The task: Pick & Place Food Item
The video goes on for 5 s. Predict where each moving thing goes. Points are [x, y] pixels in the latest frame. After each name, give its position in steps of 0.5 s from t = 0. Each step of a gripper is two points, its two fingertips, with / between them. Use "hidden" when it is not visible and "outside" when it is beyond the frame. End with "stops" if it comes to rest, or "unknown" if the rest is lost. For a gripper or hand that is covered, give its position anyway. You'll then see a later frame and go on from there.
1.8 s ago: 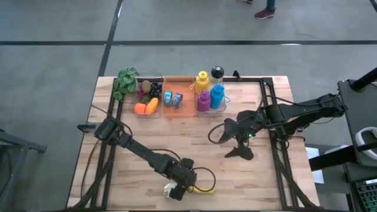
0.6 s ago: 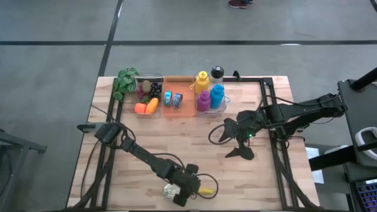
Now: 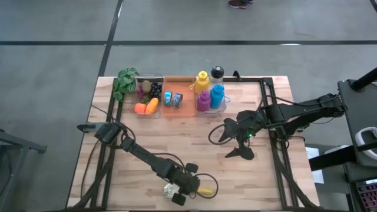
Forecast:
yellow banana: [199, 190] [188, 166] [173, 135] [153, 98] [149, 96] [147, 97] [153, 96] [157, 94] stops
robot's left gripper: [194, 188]/[192, 191] [190, 175]/[189, 177] [169, 138]/[170, 141] [150, 104]/[152, 105] [147, 89]/[149, 90] [152, 89]/[154, 90] [149, 91]/[154, 92] [147, 90]/[155, 92] [148, 91]/[158, 95] [160, 122]/[166, 128] [170, 157]/[171, 163]

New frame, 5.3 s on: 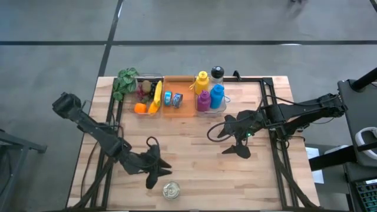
silver can with blue label: [171, 190] [171, 190] [173, 184] [175, 177] [180, 165] stops
robot's left gripper: [171, 168]/[171, 173] [170, 188]/[169, 194] [170, 189]/[170, 194] [172, 176]/[172, 182] [179, 162]/[180, 167] [182, 162]/[182, 167] [182, 159]/[183, 164] [179, 154]/[179, 159] [176, 151]/[177, 157] [175, 152]/[175, 158] [170, 157]/[170, 163]
robot's right gripper: [222, 153]/[218, 138] [222, 153]/[218, 138] [222, 153]/[218, 138] [222, 153]/[218, 138] [222, 153]/[218, 138] [222, 153]/[218, 138] [221, 153]/[217, 138] [217, 155]/[215, 142] [208, 160]/[208, 154] [205, 161]/[205, 161] [202, 163]/[202, 163]

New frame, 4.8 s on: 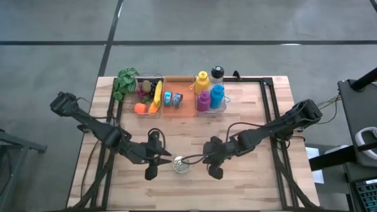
robot's left gripper: [172, 155]/[172, 161] [166, 160]/[166, 166] [158, 150]/[158, 156] [152, 144]/[151, 150] stops
robot's right gripper: [203, 163]/[203, 163] [201, 160]/[201, 160] [191, 156]/[191, 156] [183, 158]/[183, 158] [185, 158]/[185, 158] stops

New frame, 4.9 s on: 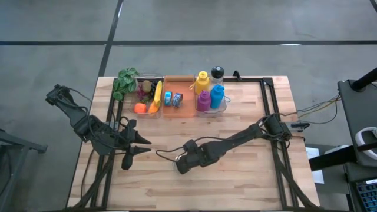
robot's right gripper: [187, 158]/[188, 158] [190, 157]/[190, 157] [193, 157]/[193, 157] [194, 157]/[194, 157] [198, 151]/[198, 151] [195, 163]/[195, 163] [189, 167]/[189, 167] [188, 167]/[190, 166] [184, 165]/[191, 161] [183, 166]/[192, 159] [181, 163]/[192, 157]

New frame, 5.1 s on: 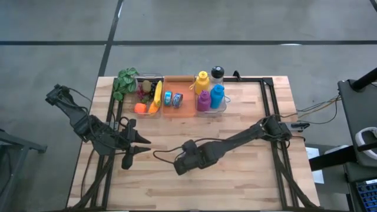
silver can with blue label: [184, 161] [184, 161] hidden hidden hidden hidden hidden hidden hidden hidden [175, 107]
robot's left gripper: [151, 143]/[151, 149] [151, 143]/[151, 149] [151, 143]/[151, 149] [151, 142]/[151, 148] [151, 142]/[151, 148] [151, 142]/[151, 148] [151, 141]/[151, 147] [150, 140]/[150, 147] [144, 134]/[143, 140] stops
robot's right gripper: [181, 162]/[192, 156] [183, 161]/[193, 155] [180, 161]/[191, 155] [181, 163]/[191, 158] [181, 164]/[191, 158] [183, 161]/[189, 158] [184, 155]/[190, 152] [175, 127]/[180, 124] [173, 108]/[178, 105] [171, 108]/[174, 102] [173, 108]/[175, 103]

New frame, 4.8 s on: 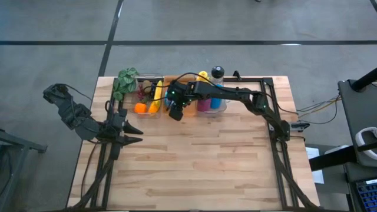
robot's left gripper: [144, 134]/[143, 140] [144, 133]/[143, 139] [144, 133]/[143, 139] [144, 133]/[143, 139] [144, 133]/[143, 139] [142, 125]/[142, 126] [132, 111]/[132, 111] [138, 118]/[138, 118] [134, 115]/[134, 115] [130, 112]/[130, 112] [127, 109]/[127, 109]
robot's right gripper: [172, 109]/[175, 103] [173, 109]/[175, 103] [173, 109]/[175, 103] [172, 110]/[175, 102] [170, 103]/[172, 98] [179, 111]/[179, 110] [204, 127]/[204, 127] [213, 137]/[213, 136] [229, 131]/[229, 131] [241, 121]/[241, 121] [250, 117]/[249, 116]

